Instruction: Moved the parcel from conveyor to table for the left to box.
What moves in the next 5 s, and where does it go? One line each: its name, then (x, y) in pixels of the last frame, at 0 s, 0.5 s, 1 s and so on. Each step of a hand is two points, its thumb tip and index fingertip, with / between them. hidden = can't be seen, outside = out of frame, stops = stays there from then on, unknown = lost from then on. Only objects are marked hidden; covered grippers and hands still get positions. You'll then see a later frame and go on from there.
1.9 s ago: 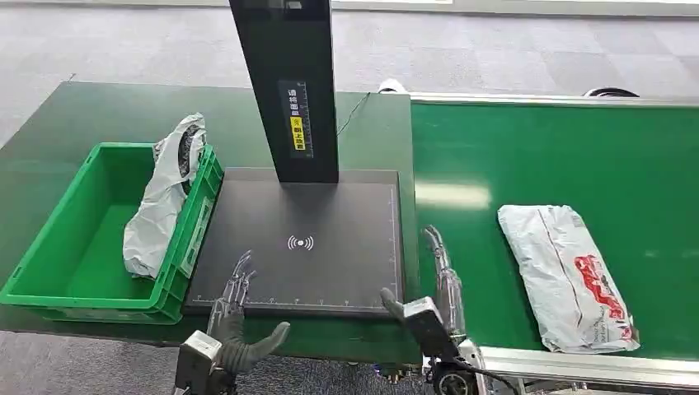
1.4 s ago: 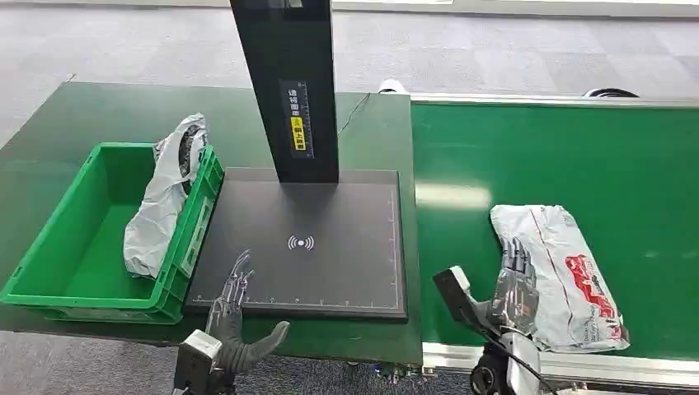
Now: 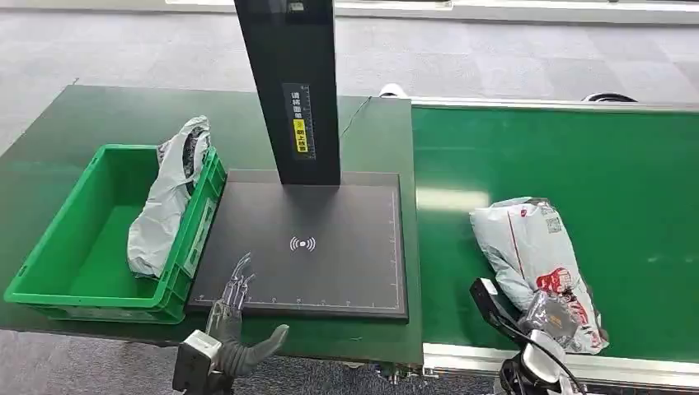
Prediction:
white parcel with red print: (538, 275) (538, 265) (552, 205) (558, 185) (341, 217) (332, 218) (327, 230) (322, 243) stops
left robot hand: (285, 327)/(249, 254) (286, 326)/(249, 253) (283, 327)/(245, 254) (281, 325)/(242, 254) (283, 322)/(247, 251) (284, 321)/(248, 249) (279, 317)/(241, 247) (274, 312)/(234, 245) (249, 303)/(198, 245) (268, 282)/(219, 219) (292, 277)/(267, 218)
right robot hand: (513, 302)/(540, 286) (513, 297)/(538, 277) (526, 272)/(551, 249) (510, 267)/(533, 249) (374, 292)/(388, 256) (365, 269)/(379, 233) (365, 256)/(389, 202) (366, 242)/(399, 171) (377, 249)/(417, 172) (416, 263)/(469, 188) (428, 262)/(484, 190)

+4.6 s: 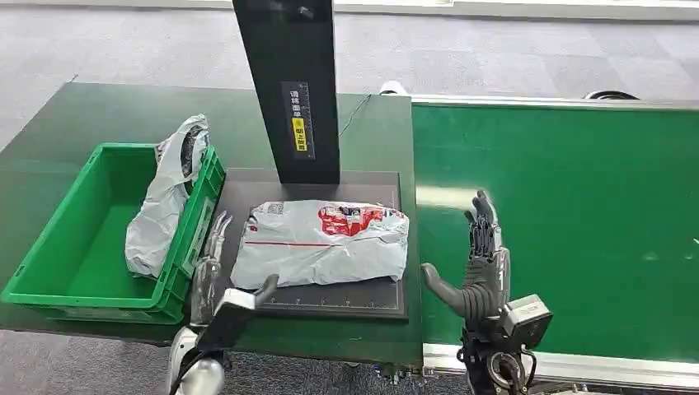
white parcel with red print: (320, 243) (319, 242) (318, 240) (317, 238) (315, 235) (307, 234) (279, 218) (197, 187) (119, 183) (79, 181) (123, 188)
white parcel with black print and loose strip: hidden hidden (697, 240) (697, 243) (697, 248) (697, 254) (697, 260) (697, 265) (697, 268) stops
left robot hand: (274, 277)/(226, 213) (296, 277)/(278, 219) (319, 277)/(329, 225) (321, 272)/(338, 222) (316, 265)/(337, 222) (311, 253)/(324, 225) (279, 234)/(266, 216) (180, 232)/(144, 212) (104, 224)/(69, 209) (66, 207)/(38, 201) (118, 204)/(83, 186)
right robot hand: (425, 266)/(482, 192) (428, 261)/(484, 189) (432, 256)/(487, 186) (432, 255)/(487, 185) (431, 256)/(487, 186) (431, 256)/(487, 187) (433, 257)/(489, 190) (441, 260)/(499, 196) (448, 262)/(506, 199) stops

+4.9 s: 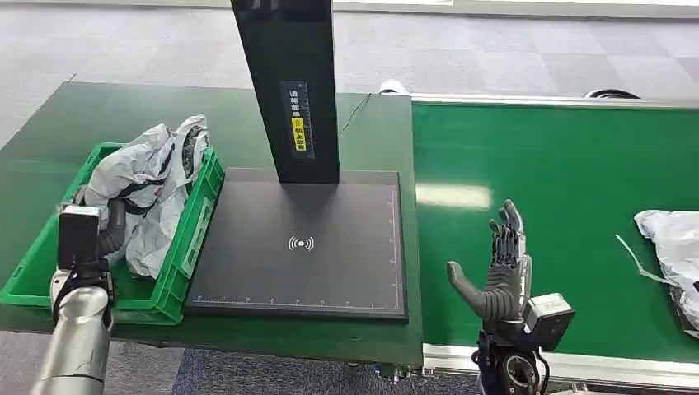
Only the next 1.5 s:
white parcel with red print: (123, 185) (122, 196) (114, 210) (113, 211)
white parcel with black print and loose strip: (697, 272) (692, 273) (685, 274) (679, 274)
left robot hand: (118, 202)/(93, 191) (116, 211)/(43, 165) (91, 298)/(23, 248) (254, 329)/(214, 256)
right robot hand: (451, 264)/(509, 201) (451, 265)/(509, 203) (451, 275)/(508, 214) (395, 297)/(436, 228)

